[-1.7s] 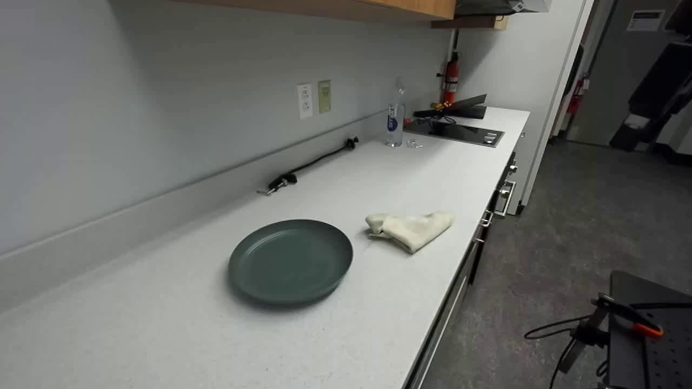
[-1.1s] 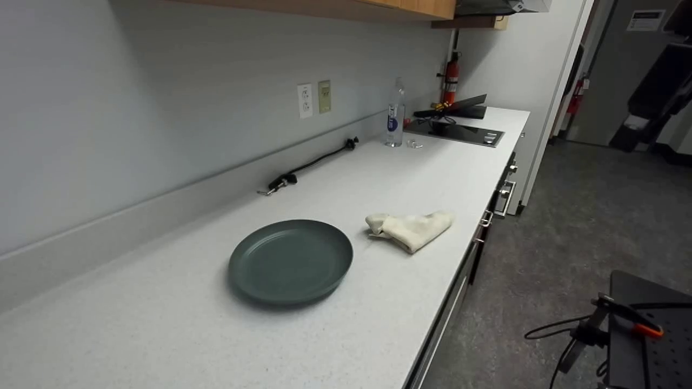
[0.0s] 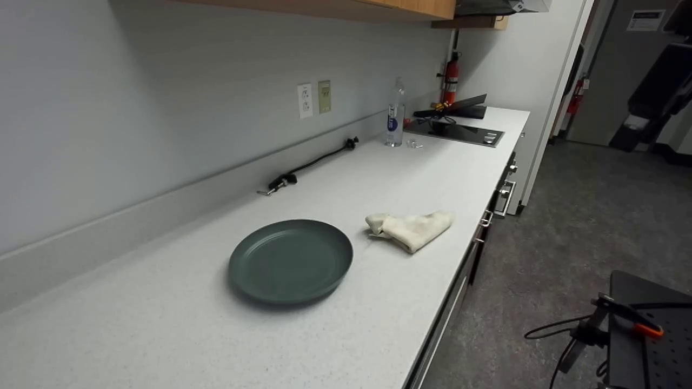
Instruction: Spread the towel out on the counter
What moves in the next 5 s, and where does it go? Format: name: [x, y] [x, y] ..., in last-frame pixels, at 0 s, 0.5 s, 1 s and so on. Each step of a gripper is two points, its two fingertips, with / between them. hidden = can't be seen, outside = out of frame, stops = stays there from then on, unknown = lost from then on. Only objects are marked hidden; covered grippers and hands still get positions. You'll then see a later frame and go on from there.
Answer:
gripper: [640, 137]/[620, 146] [640, 137]/[620, 146] [637, 140]/[619, 150] [608, 158]/[595, 173] [552, 159]/[539, 177] [527, 147]/[513, 165] [527, 148]/[513, 166] [498, 159]/[479, 177] [455, 171]/[431, 184] [423, 179]/[394, 186] [406, 194]/[374, 197]

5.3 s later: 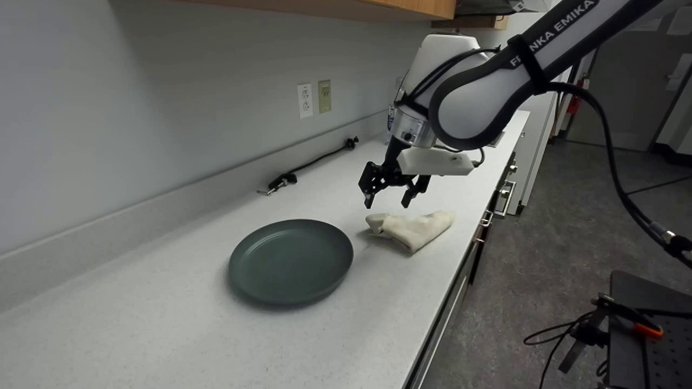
cream towel: [411, 230] [411, 230] [411, 230] [411, 230] [411, 230] [410, 230] [406, 227] [389, 216] [361, 196] [333, 175] [327, 143]
gripper: [402, 205]/[369, 206] [398, 210]/[363, 206] [395, 212]/[362, 207] [395, 213]/[362, 208] [389, 223]/[355, 219] [378, 222]/[345, 217] [366, 224]/[344, 220] [355, 218]/[352, 217] [342, 188]/[342, 188] [326, 117]/[325, 117] [322, 54]/[322, 54]

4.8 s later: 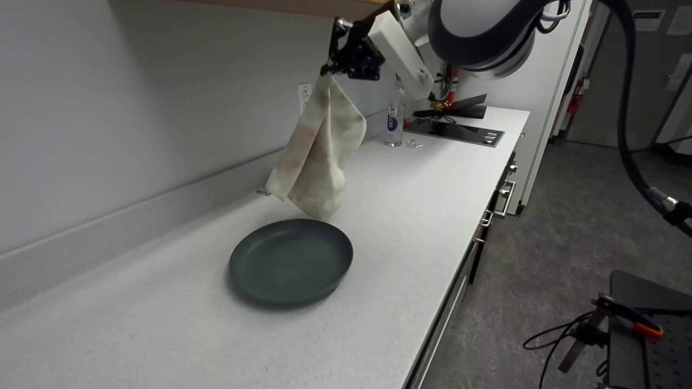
cream towel: [320, 151] [339, 135] [360, 174] [386, 148] [401, 131] [396, 134] [391, 146] [389, 149] [390, 172] [390, 199] [392, 210]
gripper: [322, 73]/[322, 72] [324, 52]/[323, 52] [367, 99]/[366, 98] [396, 90]/[395, 90] [402, 60]/[401, 60] [393, 78]/[392, 77] [392, 115]/[391, 115] [392, 82]/[392, 82] [386, 115]/[386, 115] [402, 181]/[402, 180] [412, 217]/[411, 217]

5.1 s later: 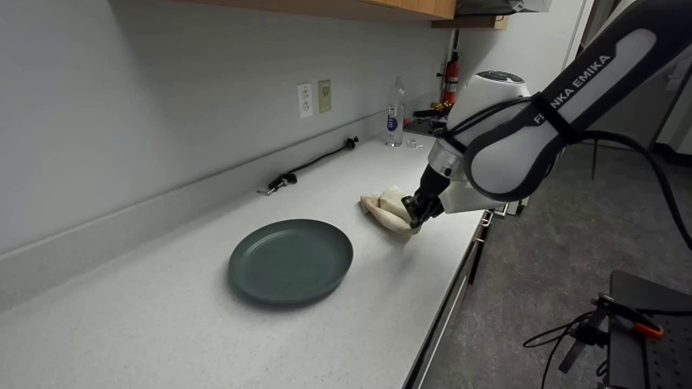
cream towel: [394, 212] [394, 217] [396, 222] [398, 226] [402, 232] stops
gripper: [414, 228]/[413, 228] [412, 242]/[411, 243] [416, 252]/[416, 253] [423, 257]/[419, 260] [448, 241]/[428, 254] [425, 203]/[402, 214] [409, 191]/[404, 193] [410, 203]/[410, 203] [409, 204]/[409, 205] [415, 206]/[415, 206] [417, 213]/[417, 213]

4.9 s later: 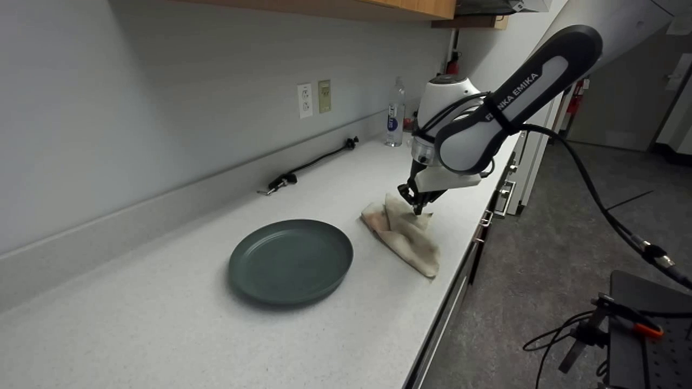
gripper: [417, 212]/[417, 213] [419, 217]/[419, 217] [426, 213]/[425, 213] [438, 206]/[438, 206] [438, 202]/[438, 202] [429, 202]/[428, 202] [421, 189]/[420, 189] [422, 186]/[421, 186] [421, 200]/[420, 200] [421, 213]/[421, 213] [424, 216]/[424, 216]

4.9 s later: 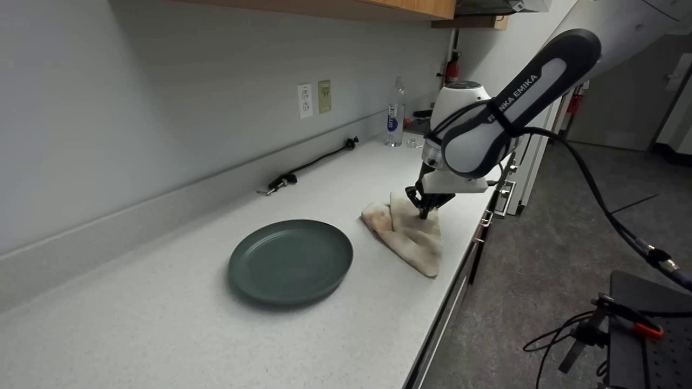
cream towel: [408, 231] [414, 227] [421, 223] [426, 221] [427, 220] [428, 218] stops
gripper: [423, 217]/[423, 217] [430, 213]/[430, 213] [445, 207]/[445, 207] [452, 205]/[452, 205] [452, 205]/[452, 204] [448, 202]/[448, 202] [448, 200]/[448, 200] [449, 200]/[449, 200] [448, 200]/[448, 200] [440, 198]/[440, 198] [437, 197]/[436, 197]

